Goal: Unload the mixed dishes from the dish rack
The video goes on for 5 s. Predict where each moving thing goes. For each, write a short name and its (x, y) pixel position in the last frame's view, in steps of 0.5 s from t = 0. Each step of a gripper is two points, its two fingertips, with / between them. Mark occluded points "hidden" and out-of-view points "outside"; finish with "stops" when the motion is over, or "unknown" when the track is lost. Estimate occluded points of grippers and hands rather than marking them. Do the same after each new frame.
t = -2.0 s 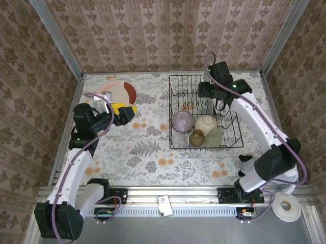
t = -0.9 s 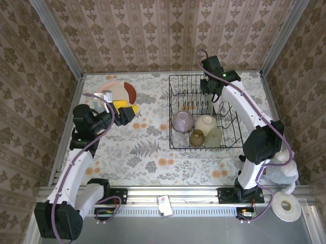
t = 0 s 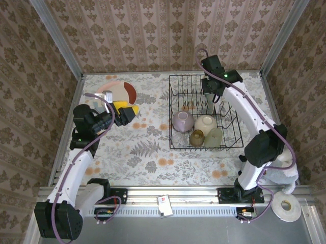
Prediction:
green-and-white striped plate: (209, 90) (207, 86) (205, 82) (199, 82) (186, 87) (179, 87) (177, 88) (176, 88) (176, 87) (176, 86) (172, 83)
robot's left gripper: (128, 102)/(137, 107) (128, 102)/(137, 107) (128, 103)/(137, 107) (128, 104)/(137, 107) (130, 105)/(138, 104) (137, 101)/(140, 98) (146, 99)/(146, 96) (154, 97)/(154, 96) (154, 96)/(154, 95) (155, 95)/(154, 95) (152, 93)/(151, 93)
robot's right gripper: (213, 86)/(213, 86) (216, 82)/(216, 82) (215, 81)/(215, 80) (212, 84)/(213, 84) (207, 90)/(208, 90) (203, 93)/(203, 93) (201, 93)/(201, 93) (201, 93)/(201, 93) (200, 93)/(200, 93) (199, 93)/(200, 96) (198, 91)/(200, 98)

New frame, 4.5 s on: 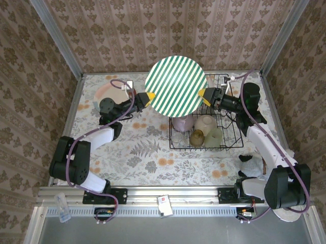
green-and-white striped plate: (176, 86) (172, 83) (142, 73) (119, 80) (111, 87) (111, 91) (112, 96) (112, 96) (113, 96) stops
robot's left gripper: (154, 95)/(154, 95) (151, 93)/(151, 93) (125, 85)/(125, 84) (102, 93)/(102, 93) (101, 106)/(101, 105) (100, 104)/(100, 103) (101, 105)/(101, 105) (103, 108)/(103, 102) (98, 107)/(101, 94) (95, 111)/(102, 97) (96, 114)/(105, 100)
robot's right gripper: (199, 93)/(200, 96) (198, 91)/(200, 98) (190, 98)/(194, 102) (184, 107)/(190, 108) (185, 112)/(190, 112) stops

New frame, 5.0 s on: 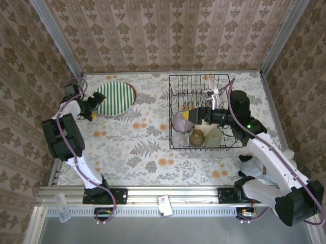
robot's left gripper: (96, 114)/(104, 100) (100, 111)/(109, 98) (100, 113)/(109, 100) (90, 105)/(101, 92) (113, 104)/(124, 101) (126, 106)/(135, 110) (126, 106)/(135, 110) (125, 105)/(134, 109) stops
robot's right gripper: (184, 114)/(191, 113) (185, 115)/(192, 114) (187, 116)/(196, 114) (196, 108)/(211, 108) (205, 99)/(223, 100) (204, 98)/(221, 96) (205, 95)/(217, 93) (209, 95)/(217, 94) (213, 94)/(217, 93) (217, 93)/(218, 93) (220, 90)/(221, 90)

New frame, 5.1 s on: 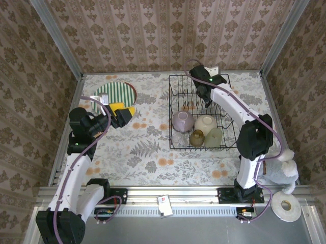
white plate with dark rim: hidden hidden (211, 84) (198, 95) (186, 103) (182, 102) (181, 101) (180, 101) (166, 95) (136, 89) (115, 93)
robot's left gripper: (124, 104)/(133, 108) (129, 103)/(135, 107) (133, 104)/(137, 105) (143, 108)/(150, 109) (159, 107)/(167, 108) (164, 107)/(170, 107) (167, 105)/(168, 105) (167, 104)/(168, 104) (155, 101)/(155, 101) (121, 97)/(121, 97) (105, 102)/(106, 102)
robot's right gripper: (221, 89)/(222, 88) (225, 84)/(226, 84) (223, 83)/(224, 83) (214, 96)/(214, 96) (204, 104)/(204, 104) (202, 103)/(202, 103) (201, 102)/(202, 102) (201, 102)/(202, 102) (198, 101)/(210, 104) (203, 107)/(217, 111) (207, 111)/(222, 114)

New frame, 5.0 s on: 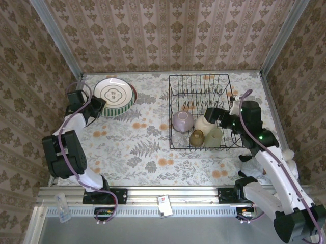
robot's left gripper: (105, 103)/(106, 102) (106, 104)/(106, 103) (107, 104)/(107, 103) (107, 102)/(108, 101) (107, 101)/(107, 100) (105, 105)/(107, 98) (97, 106)/(104, 92) (90, 101)/(101, 88) (105, 96)/(122, 91) (128, 112)/(144, 116) (135, 114)/(149, 120)
robot's right gripper: (207, 111)/(222, 114) (206, 113)/(220, 115) (206, 115)/(221, 116) (206, 115)/(221, 116) (206, 115)/(220, 116) (206, 115)/(220, 116) (206, 115)/(221, 116) (208, 118)/(223, 120) (212, 123)/(229, 126) (210, 129)/(228, 131) (208, 133)/(223, 134)

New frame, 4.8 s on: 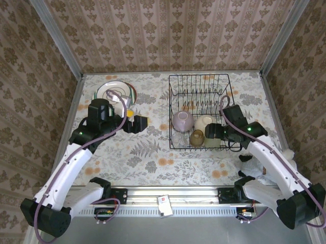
pale green cup: (213, 138) (213, 138) (212, 138) (212, 138) (211, 133) (205, 121) (191, 104) (184, 101) (182, 100) (182, 99) (180, 97)
robot's left gripper: (134, 113)/(148, 119) (136, 114)/(149, 120) (136, 113)/(148, 119) (136, 113)/(149, 118) (136, 113)/(149, 119) (137, 113)/(149, 117) (152, 106)/(157, 106) (168, 99)/(168, 97) (175, 101)/(174, 99) stops
robot's right gripper: (209, 132)/(225, 133) (208, 135)/(223, 135) (207, 136)/(222, 137) (208, 136)/(220, 137) (210, 128)/(221, 128) (205, 118)/(216, 119) (194, 100)/(200, 104) (190, 97)/(194, 102) (189, 96)/(192, 101) stops

